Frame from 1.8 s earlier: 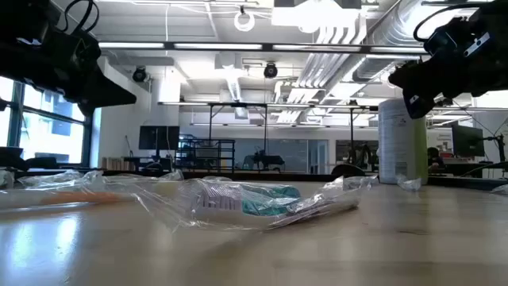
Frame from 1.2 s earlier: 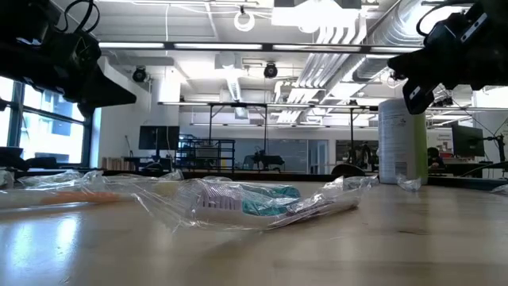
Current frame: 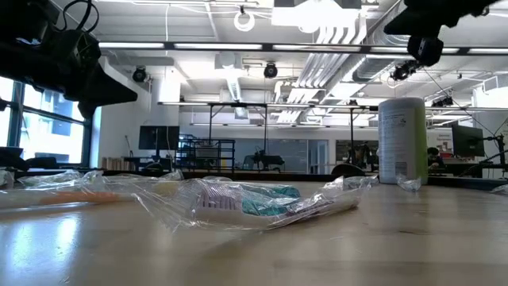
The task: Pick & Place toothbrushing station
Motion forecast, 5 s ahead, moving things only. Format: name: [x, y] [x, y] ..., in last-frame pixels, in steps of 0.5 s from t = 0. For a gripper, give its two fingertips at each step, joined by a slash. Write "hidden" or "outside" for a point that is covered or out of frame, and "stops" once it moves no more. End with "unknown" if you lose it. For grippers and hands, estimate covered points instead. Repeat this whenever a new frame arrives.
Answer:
robot's right gripper: [383, 34]/[383, 34] [339, 3]/[339, 3] [343, 28]/[343, 43] [382, 66]/[382, 75] [399, 121]/[409, 122] [402, 156]/[414, 155] [391, 159]/[403, 159] [397, 171]/[409, 171] [395, 177]/[407, 177] [403, 189]/[415, 187] [405, 195]/[411, 193]

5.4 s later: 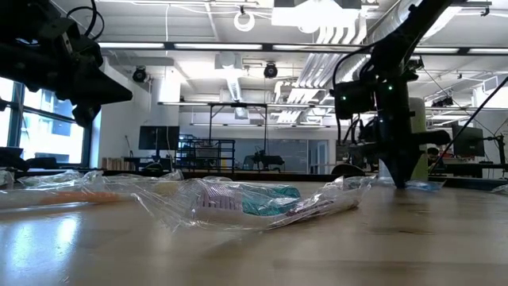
wrapped blue toothbrush: [410, 184] [414, 180] [387, 124] [329, 60] [319, 42] [312, 21] [311, 17] [313, 18] stops
robot's left gripper: [130, 101]/[129, 100] [129, 101]/[129, 99] [133, 90]/[133, 87] [130, 29]/[128, 27] [144, 24]/[138, 10] outside [277, 6]/outside outside outside outside outside
robot's right gripper: [407, 195]/[408, 194] [412, 182]/[413, 181] [371, 123]/[371, 123] [318, 58]/[318, 58] [307, 35]/[307, 35] [298, 6]/[297, 7] [298, 2]/[298, 2] [298, 1]/[298, 1] [298, 2]/[298, 3] [299, 5]/[299, 7] outside/[301, 16]

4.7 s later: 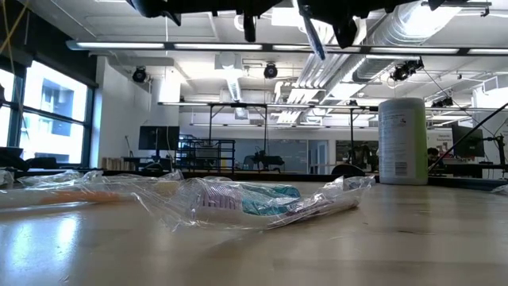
wrapped blue toothbrush: [310, 28] [313, 17] [260, 38] [220, 66] [204, 93] [194, 101] [186, 111] [190, 129] [190, 140] [189, 146] [188, 150]
robot's left gripper: outside outside [263, 10]/[263, 10] [219, 56]/[219, 56] [199, 76]/[199, 76] [192, 82]/[193, 82] [188, 91]/[188, 91] [195, 107]/[195, 107] [196, 117]/[196, 117] [190, 123]/[193, 122] [190, 124]/[193, 122]
robot's right gripper: [299, 2]/[298, 12] outside/[312, 16] outside [345, 3]/[345, 16] [342, 17]/[343, 29] [336, 25]/[337, 37] [336, 25]/[336, 38] [336, 27]/[337, 39] [335, 27]/[337, 39] [335, 28]/[336, 39] [330, 34]/[331, 45]

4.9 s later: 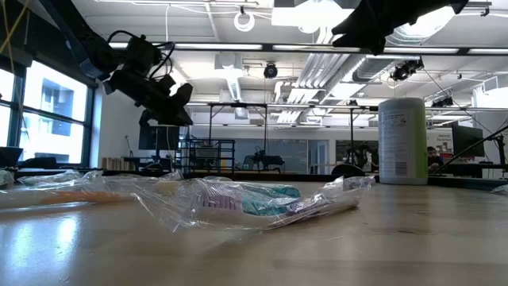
robot's left gripper: [190, 124]/[193, 122] [188, 125]/[194, 122] [184, 116]/[196, 108] [190, 58]/[194, 47] [185, 20]/[171, 3] outside outside [193, 0]/outside [192, 9]/outside [196, 29]/[173, 5] [197, 33]/[179, 2]
robot's right gripper: [330, 34]/[331, 45] [329, 32]/[331, 44] [329, 32]/[331, 44] [330, 33]/[331, 44] [331, 24]/[330, 39] outside/[336, 25] outside/[335, 25] [333, 7]/[335, 31] [333, 6]/[337, 30] outside/[338, 23] outside/[342, 15]

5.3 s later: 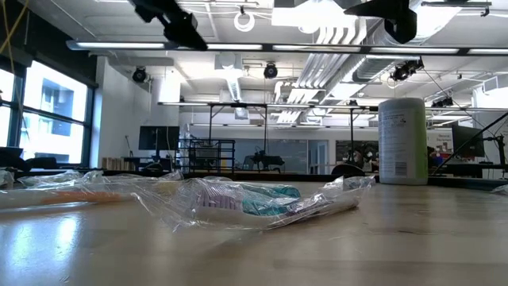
wrapped teal toothbrush: [208, 184] [208, 184] [208, 184] [208, 184] [208, 184] [214, 183] [211, 181] [194, 157] hidden hidden hidden
robot's left gripper: [205, 50]/[182, 20] [214, 115]/[170, 113] [225, 151]/[180, 154] [226, 166]/[181, 170] [223, 190]/[175, 196] [207, 197]/[189, 199] [203, 197]/[194, 198] [174, 164]/[166, 161] [183, 93]/[176, 87] outside outside
robot's right gripper: outside/[344, 11] outside/[342, 15] outside outside outside outside/[342, 0] outside outside outside outside outside

